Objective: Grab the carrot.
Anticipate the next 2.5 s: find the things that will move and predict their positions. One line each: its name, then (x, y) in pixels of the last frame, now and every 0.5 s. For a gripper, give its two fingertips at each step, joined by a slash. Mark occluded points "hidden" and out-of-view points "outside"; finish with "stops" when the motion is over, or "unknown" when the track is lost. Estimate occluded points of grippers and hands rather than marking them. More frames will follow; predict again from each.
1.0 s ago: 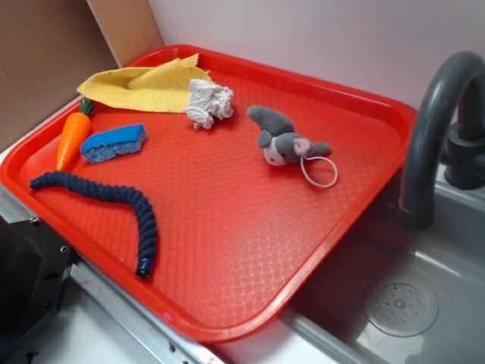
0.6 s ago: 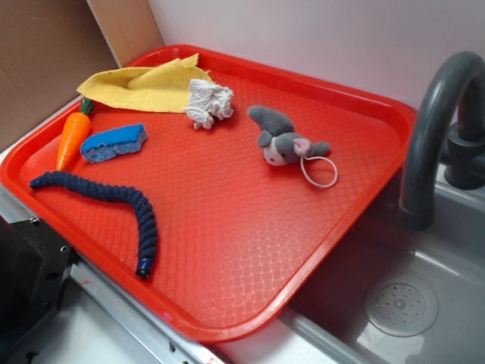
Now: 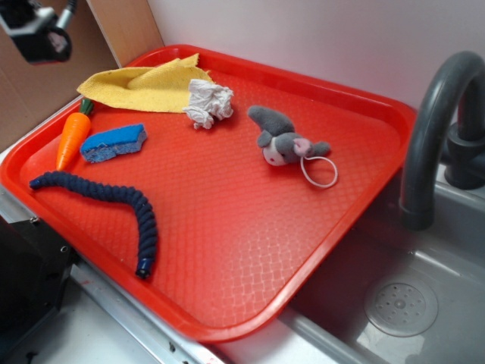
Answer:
orange toy carrot: (74, 133) (74, 133) (74, 133) (77, 133) (79, 132) (71, 124)
robot's right gripper: outside/(41, 57) (18, 93)/(76, 82) (35, 116)/(85, 105) (63, 139)/(106, 128) (69, 139)/(101, 131) (59, 111)/(95, 107)

